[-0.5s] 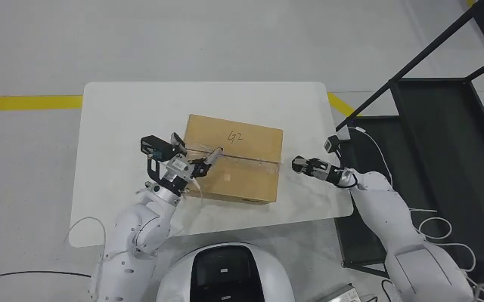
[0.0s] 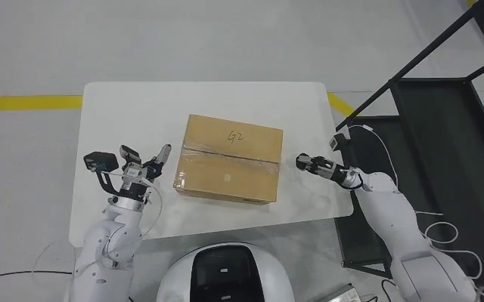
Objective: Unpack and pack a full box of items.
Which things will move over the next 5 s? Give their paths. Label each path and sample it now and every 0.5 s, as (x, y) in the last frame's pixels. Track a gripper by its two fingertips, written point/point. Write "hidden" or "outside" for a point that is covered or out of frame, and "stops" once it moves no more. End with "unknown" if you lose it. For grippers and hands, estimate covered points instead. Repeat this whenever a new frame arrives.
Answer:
robot's left gripper: (132, 144)/(172, 147) (124, 145)/(163, 146) (118, 148)/(141, 150) (120, 149)/(131, 150) (125, 152)/(136, 153) (122, 149)/(123, 147) (109, 152)/(106, 147) (114, 157)/(114, 153) (110, 156)/(115, 152) (114, 153)/(126, 151) (116, 152)/(132, 151)
robot's right gripper: (297, 156)/(296, 156) (300, 150)/(297, 157) (306, 144)/(299, 159) (303, 145)/(294, 152) (248, 147)/(249, 157) (234, 146)/(236, 157) (185, 147)/(196, 158) (167, 142)/(185, 153) (184, 134)/(201, 148) (207, 142)/(220, 156) (243, 141)/(247, 158)

